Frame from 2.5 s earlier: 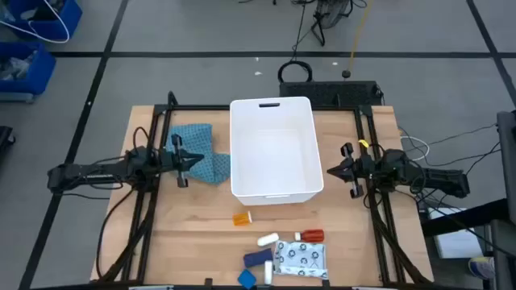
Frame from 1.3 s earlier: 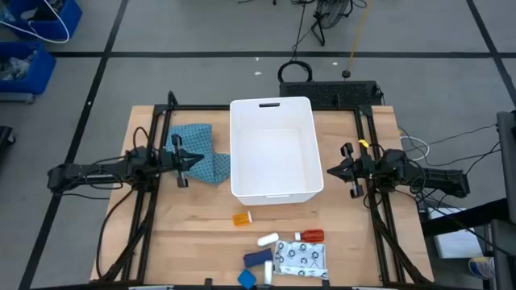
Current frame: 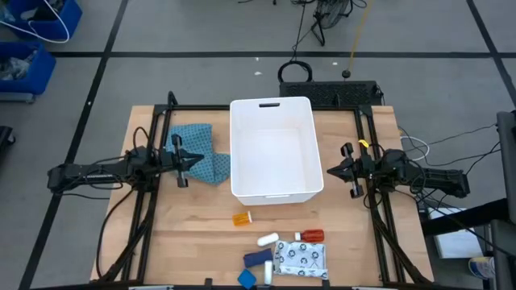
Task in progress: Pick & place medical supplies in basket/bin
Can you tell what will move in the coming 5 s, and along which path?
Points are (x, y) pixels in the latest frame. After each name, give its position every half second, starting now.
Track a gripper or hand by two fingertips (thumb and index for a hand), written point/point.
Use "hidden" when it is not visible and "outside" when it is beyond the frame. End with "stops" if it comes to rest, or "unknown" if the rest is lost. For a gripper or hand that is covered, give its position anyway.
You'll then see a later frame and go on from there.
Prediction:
robot's left gripper: (204, 156)/(204, 157) (202, 157)/(202, 158) (202, 166)/(202, 166) (209, 179)/(209, 179) (226, 215)/(226, 215) (236, 219)/(237, 228) (236, 214)/(239, 233) (239, 216)/(242, 235) (241, 211)/(244, 229) stops

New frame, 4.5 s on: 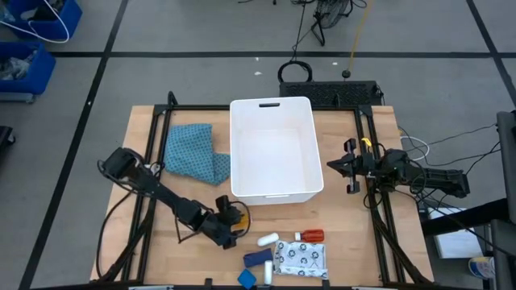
orange pill bottle with white cap: (241, 221) (241, 221) (241, 223) (240, 224) (236, 217) (229, 208) (219, 190) (205, 157) (210, 141) (236, 126) (257, 119)
robot's left gripper: (242, 213)/(245, 230) (241, 212)/(245, 229) (242, 218)/(244, 229) (244, 220)/(244, 232) (237, 212)/(237, 224) (234, 208)/(232, 220) (223, 182)/(222, 195) (208, 152)/(209, 164) (213, 137)/(217, 148) (239, 122)/(242, 132) (264, 103)/(267, 114)

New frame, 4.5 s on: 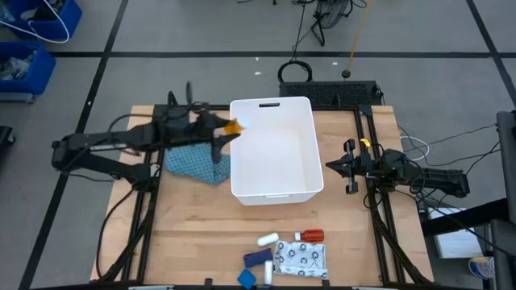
orange pill bottle with white cap: (236, 126) (257, 119) (278, 113) (285, 123) (283, 135) (285, 142) (282, 146) (282, 152) (279, 155) stops
robot's left gripper: (239, 122)/(242, 132) (264, 103)/(267, 114) (284, 100)/(286, 110) (283, 121)/(282, 131) (281, 132)/(280, 141) (282, 139)/(281, 147) (281, 144)/(280, 151) (280, 149)/(280, 157) (275, 153)/(275, 161) (274, 154)/(273, 162) (274, 152)/(273, 165)

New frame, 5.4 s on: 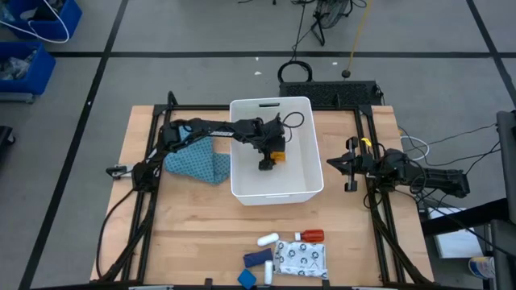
human hand: outside outside outside outside outside outside outside (7, 120)/(5, 128) (8, 121)/(6, 128) (13, 121)/(10, 128) (4, 109)/(3, 117)
robot's left gripper: (274, 151)/(272, 166) (279, 144)/(275, 160) (267, 125)/(264, 144) (237, 122)/(237, 123) (219, 121)/(219, 121) (214, 137)/(214, 137) (212, 152)/(212, 152) (211, 157)/(211, 157) stops
robot's right gripper: (325, 163)/(325, 163) (325, 163)/(325, 163) (325, 163)/(325, 163) (325, 163)/(325, 163) (326, 163)/(326, 163) (326, 163)/(326, 163) (326, 163)/(326, 163) (325, 163)/(325, 163) (325, 163)/(325, 163) (334, 172)/(334, 172) (339, 176)/(339, 176)

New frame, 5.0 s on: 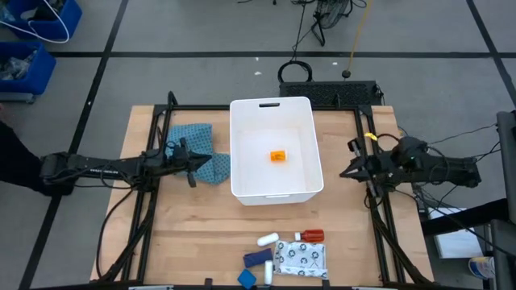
red bottle with white cap: (310, 236) (310, 236) (310, 236) (310, 236) (310, 236) (310, 236) (310, 233) (310, 236) (310, 238) (314, 234) (320, 229)
human hand: (4, 110)/(3, 117) (4, 108)/(3, 114) (5, 106)/(3, 111) (5, 104)/(3, 110) (5, 103)/(3, 109) (5, 101)/(4, 108) (10, 101)/(7, 108) (19, 101)/(16, 109) (26, 81)/(21, 91) (41, 52)/(38, 62) outside
robot's right gripper: (340, 175)/(340, 175) (330, 209)/(330, 209) (313, 233)/(312, 232) (314, 240)/(311, 229) (310, 236)/(308, 222) (311, 243)/(309, 230) (313, 240)/(311, 227) (313, 240)/(311, 230) (313, 243)/(310, 234) (320, 237)/(317, 228) (330, 230)/(326, 221)

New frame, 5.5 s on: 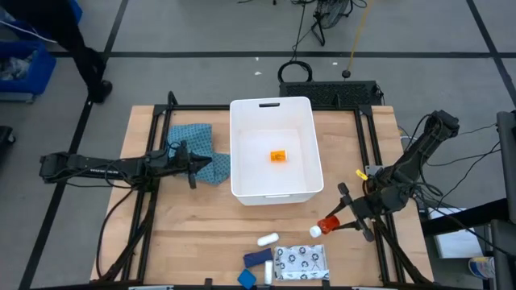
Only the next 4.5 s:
orange pill bottle with white cap: (279, 155) (279, 155) (279, 155) (279, 155) (279, 155) (279, 155) (279, 155) (279, 156) (284, 164) (299, 178)
red bottle with white cap: (325, 226) (324, 224) (323, 213) (307, 190) (289, 130) (270, 126) (268, 147) (273, 144) (275, 150) (277, 152)
robot's right gripper: (333, 228)/(328, 219) (331, 226)/(327, 216) (329, 214)/(326, 203) (313, 190)/(312, 179) (294, 135)/(296, 125) (275, 131)/(275, 123) (274, 145)/(272, 138) (279, 141)/(277, 134) (281, 151)/(279, 145) (282, 153)/(280, 146)

